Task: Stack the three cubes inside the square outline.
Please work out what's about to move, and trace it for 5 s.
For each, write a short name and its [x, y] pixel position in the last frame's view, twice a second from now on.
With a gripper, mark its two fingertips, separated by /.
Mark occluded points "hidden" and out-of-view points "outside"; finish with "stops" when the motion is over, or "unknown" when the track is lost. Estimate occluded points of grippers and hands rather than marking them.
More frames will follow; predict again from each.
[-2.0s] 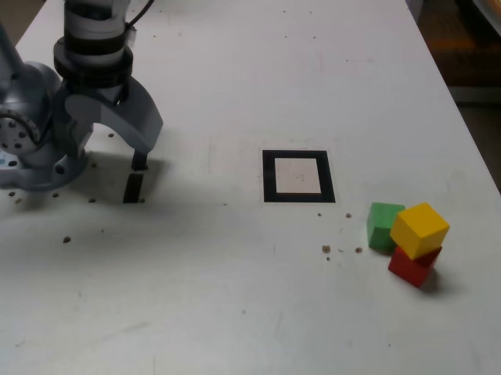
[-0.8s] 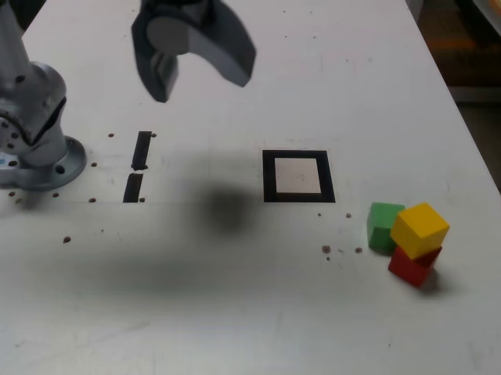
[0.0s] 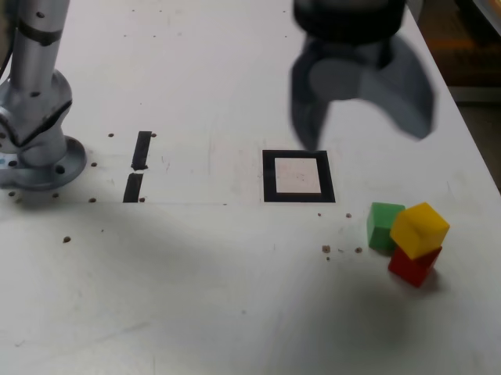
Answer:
yellow cube: [420, 230] [420, 230] [420, 230] [419, 230] [427, 228] [373, 189] [319, 178] [239, 190] [233, 207] [220, 215] [222, 221]
gripper: [411, 162]/[315, 139] [456, 204]/[354, 179] [461, 241]/[368, 214] [472, 268]/[392, 242] [433, 249]/[412, 243] [385, 221]/[367, 214] [318, 199]/[297, 195] [230, 210]/[213, 206] [229, 226]/[212, 221] [220, 239]/[196, 232] [258, 245]/[187, 224]

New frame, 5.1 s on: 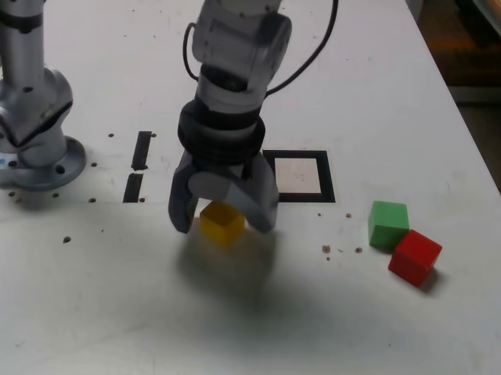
red cube: [415, 259] [415, 259] [415, 259] [415, 259] [415, 259] [416, 258] [417, 257] [416, 256] [415, 254] [387, 247] [310, 184]
gripper: [263, 241]/[190, 221] [299, 227]/[222, 203] [358, 248]/[280, 208] [463, 286]/[367, 247] [465, 317]/[376, 275] [470, 309]/[387, 270] [472, 303]/[397, 269] [450, 297]/[395, 272] [431, 289]/[394, 271] [415, 280]/[388, 268] [326, 229]/[299, 217]

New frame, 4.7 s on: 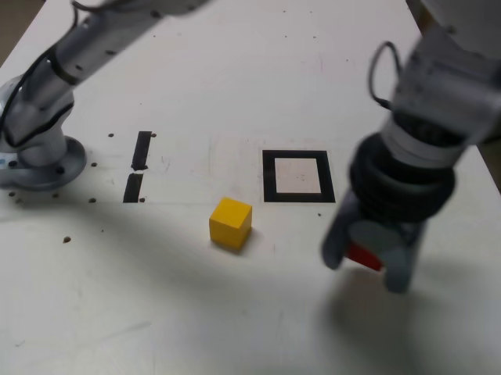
yellow cube: [231, 223] [231, 223] [231, 223] [231, 223] [231, 223] [231, 223] [231, 223] [231, 223] [230, 224] [226, 223] [256, 156]
red cube: [369, 243] [271, 145] [261, 123] [283, 143] [290, 156] [292, 165] stops
gripper: [386, 276]/[359, 263] [289, 173]/[263, 165] [277, 150]/[252, 148] [292, 168]/[269, 166] [294, 188]/[271, 185] [326, 192]/[275, 185] [332, 158]/[260, 150] [269, 182]/[194, 151] [249, 241]/[198, 214] [230, 242]/[205, 229] [228, 163]/[208, 158]

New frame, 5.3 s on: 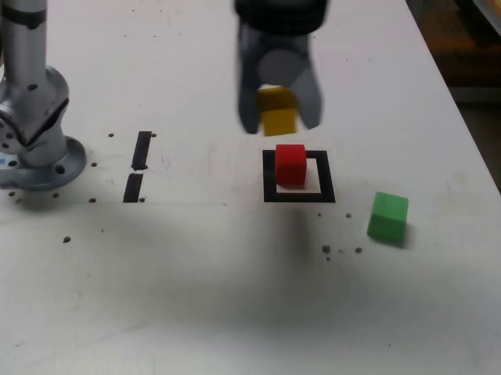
yellow cube: [277, 111] [293, 116] [291, 139] [293, 142] stops
green cube: [387, 216] [387, 216] [387, 216] [387, 216] [387, 216] [387, 216] [387, 216] [387, 216] [387, 216] [377, 202] [348, 158]
gripper: [279, 127]/[258, 125] [300, 127]/[281, 126] [290, 152]/[272, 151] [295, 159]/[277, 157] [305, 161]/[279, 159] [340, 160]/[271, 153] [399, 136]/[315, 126] [453, 224]/[373, 198] [425, 248]/[364, 224] [389, 232]/[366, 223] [371, 204]/[360, 200]

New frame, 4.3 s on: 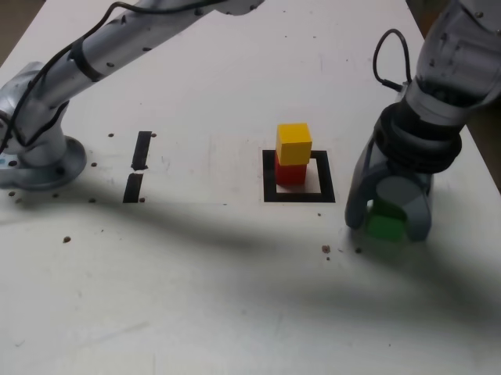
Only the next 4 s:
green cube: [387, 216] [358, 173] [329, 129] [301, 85] [297, 105] [295, 118] stops
gripper: [400, 237]/[365, 223] [373, 225]/[363, 221] [340, 138]/[329, 135] [296, 99]/[285, 97] [289, 118]/[279, 116] [291, 131]/[278, 129] [339, 144]/[271, 130] [328, 107]/[252, 95] [224, 91]/[147, 79]

